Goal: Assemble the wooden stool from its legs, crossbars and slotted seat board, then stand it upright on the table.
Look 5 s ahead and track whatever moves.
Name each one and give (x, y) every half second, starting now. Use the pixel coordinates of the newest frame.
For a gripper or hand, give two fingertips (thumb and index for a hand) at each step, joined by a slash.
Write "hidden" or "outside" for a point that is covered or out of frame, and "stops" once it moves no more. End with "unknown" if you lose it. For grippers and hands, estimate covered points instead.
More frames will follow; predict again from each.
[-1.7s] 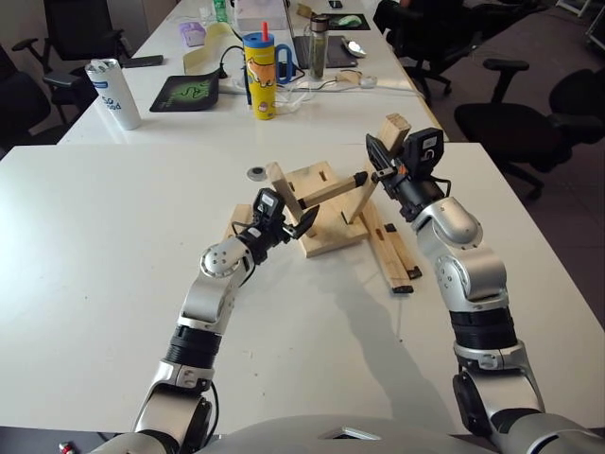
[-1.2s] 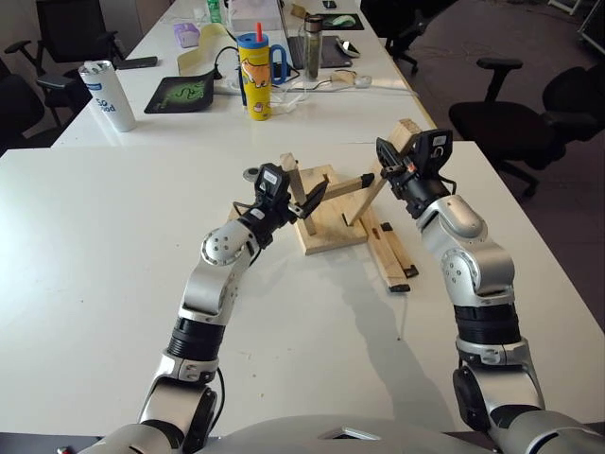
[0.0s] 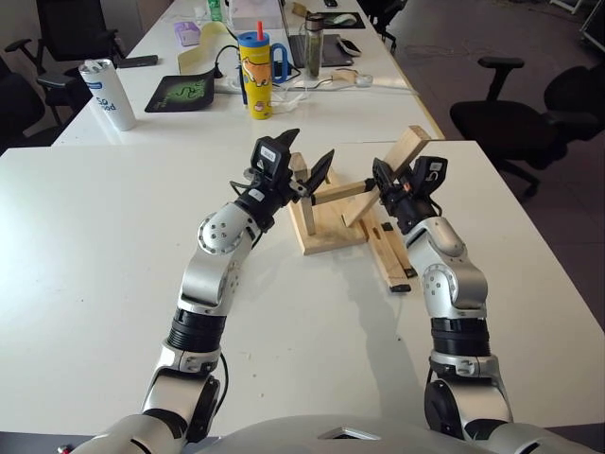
wooden stool seat with two legs and crossbar: (339, 197) (339, 197) (339, 197) (339, 197) (338, 197) (329, 200) (321, 202) stops
left gripper: (300, 129)/(335, 149) (297, 125)/(332, 146) (272, 102)/(310, 117) (216, 116)/(255, 120) (164, 156)/(200, 152) (170, 172)/(204, 169) (176, 189)/(207, 186) (185, 197)/(207, 196) (204, 196)/(211, 196) (247, 205)/(254, 207) (260, 189)/(267, 191)
right gripper: (375, 158)/(404, 163) (401, 116)/(425, 124) (460, 68)/(475, 75) (449, 109)/(463, 112) (396, 184)/(412, 186) (403, 189)/(417, 190) (410, 195)/(422, 194) (412, 197)/(422, 195) (400, 195)/(408, 195) (365, 207)/(372, 205) (361, 197)/(368, 194)
hand on the right: outside outside outside outside outside outside outside outside outside (562, 128)/(568, 136) (548, 126)/(552, 134)

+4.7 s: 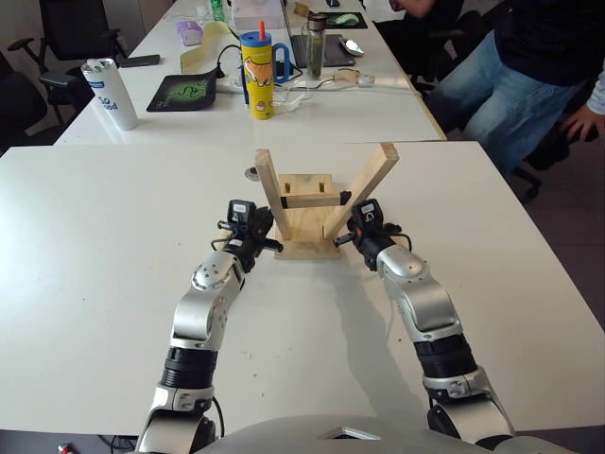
wooden stool seat with two legs and crossbar: (317, 205) (317, 204) (320, 203) (319, 204) (318, 205) (318, 202) (321, 203) (325, 201) (326, 198) (327, 198) (335, 198)
left gripper: (265, 208)/(271, 211) (257, 176)/(264, 178) (267, 205)/(273, 208) (267, 209)/(273, 212) (267, 212)/(273, 215) (207, 77)/(215, 79) (255, 87)/(263, 89) (284, 95)/(291, 97) (284, 90)/(291, 92) (261, 81)/(269, 82) (213, 52)/(221, 52)
right gripper: (352, 212)/(358, 209) (367, 186)/(374, 184) (365, 192)/(372, 189) (351, 150)/(358, 147) (337, 109)/(344, 106) (335, 96)/(341, 93) (337, 99)/(343, 97) outside outside (373, 97)/(379, 94) (426, 123)/(432, 119)
hand on the left: outside outside outside outside (470, 76)/(459, 64) (434, 76)/(422, 64) outside outside (378, 33)/(369, 26) (352, 34)/(344, 34) (353, 32)/(345, 34)
hand on the right: (562, 128)/(568, 136) (538, 125)/(541, 133) (523, 118)/(527, 138) (523, 120)/(524, 139) (524, 122)/(521, 141) (486, 120)/(484, 139) (460, 127)/(458, 144) outside outside (360, 39)/(356, 46) (353, 35)/(349, 42)

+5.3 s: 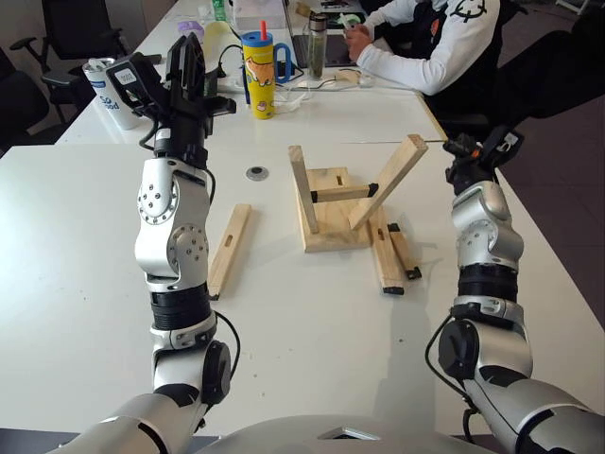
wooden stool seat with two legs and crossbar: (340, 198) (294, 204) (270, 217) (274, 229) (278, 241) (282, 250) (286, 250) (289, 241) (288, 235) stops
slotted wooden leg: (227, 252) (226, 252) (195, 247) stops
left gripper: (184, 35)/(193, 33) (185, 53)/(194, 52) (134, 85)/(143, 84) (162, 132)/(170, 132) (190, 179)/(197, 180) (213, 216)/(219, 217) (217, 210)/(224, 212) (243, 192)/(249, 194) (249, 189)/(255, 190) (227, 201)/(234, 202) (211, 212)/(218, 212)
right gripper: (458, 138)/(464, 134) (333, 215)/(337, 209) (339, 194)/(344, 190) (318, 215)/(322, 211) (298, 236)/(300, 232) (290, 253)/(292, 248) (334, 248)/(337, 242) (332, 238)/(335, 233) (334, 215)/(337, 211) (387, 224)/(389, 220) (404, 246)/(407, 242)

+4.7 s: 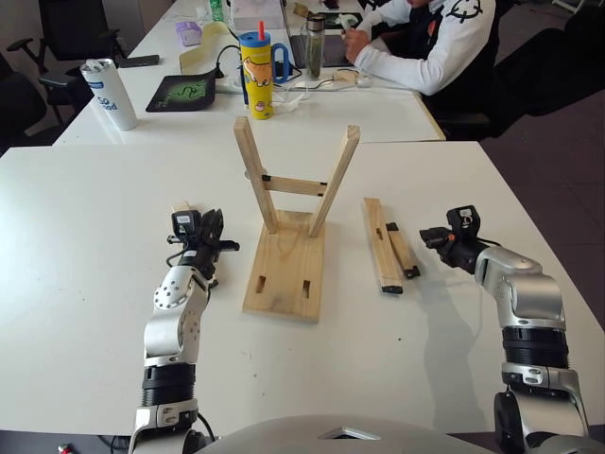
short wooden crossbar with black ends: (404, 251) (404, 251) (404, 251) (406, 249) (412, 216) (395, 82) (343, 98) (298, 176) (280, 185) (239, 179) (203, 184)
left gripper: (214, 209)/(220, 210) (209, 214)/(216, 214) (208, 217)/(216, 217) (208, 216)/(215, 216) (210, 211)/(217, 211) (223, 187)/(228, 189) (256, 172)/(261, 175) (277, 161)/(284, 165) (251, 154)/(259, 160) (213, 157)/(220, 162) (180, 167)/(187, 171)
right gripper: (420, 235)/(422, 230) (394, 254)/(398, 250) (397, 254)/(409, 249) (401, 259)/(418, 253) (409, 228)/(426, 221) (386, 103)/(411, 92) (341, 122)/(361, 106) (305, 197)/(316, 179) (314, 193)/(327, 176) (340, 159)/(358, 145) (367, 149)/(387, 139)

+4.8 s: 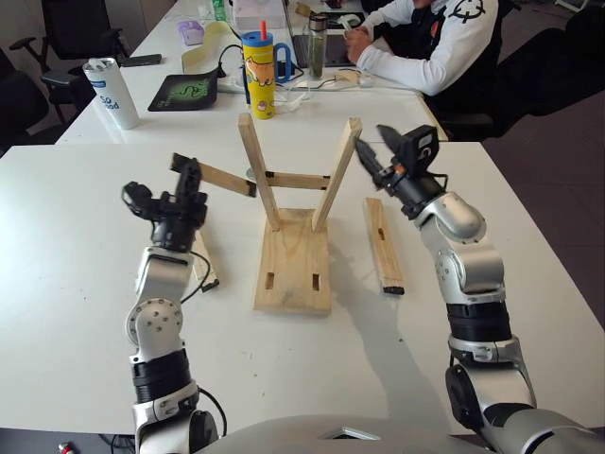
slotted wooden leg: (195, 247) (195, 247) (195, 247) (189, 247) (189, 243) (185, 244) (182, 244) (188, 243) (205, 244) (223, 246) (225, 245)
short wooden crossbar with black ends: (214, 175) (186, 197) (159, 219) (157, 221) (165, 213) (164, 214) (162, 217) (175, 216) (198, 216) (218, 218) (220, 220)
left gripper: (190, 158)/(197, 163) (164, 181)/(172, 183) (138, 204)/(147, 203) (134, 206)/(145, 206) (148, 198)/(158, 198) (148, 198)/(158, 198) (146, 200)/(157, 201) (161, 201)/(173, 201) (188, 202)/(200, 202) (211, 204)/(223, 205) (217, 205)/(228, 207)
right gripper: (355, 138)/(377, 126) (384, 165)/(401, 158) (413, 191)/(425, 190) (408, 191)/(420, 190) stops

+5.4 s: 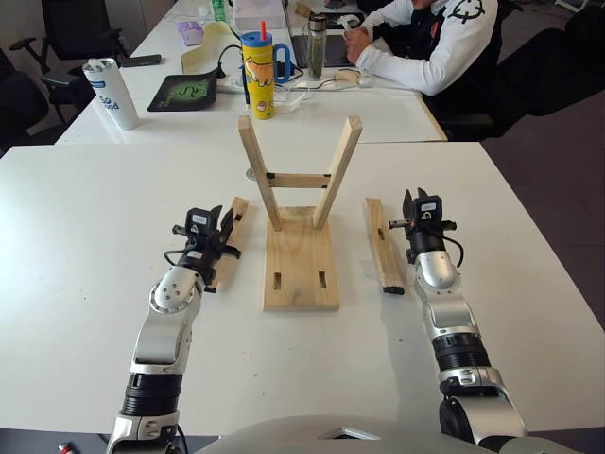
short wooden crossbar with black ends: (221, 222) (216, 221) (211, 219) (212, 218) (216, 218) (216, 217) (215, 216) stops
left gripper: (221, 205)/(233, 209) (209, 176)/(220, 179) (197, 147)/(208, 150) (187, 120)/(197, 122) (179, 94)/(186, 94) (171, 67)/(179, 65) (197, 140)/(204, 139) (178, 122)/(186, 122) (191, 230)/(198, 232) (210, 240)/(231, 244) (210, 249)/(233, 253)

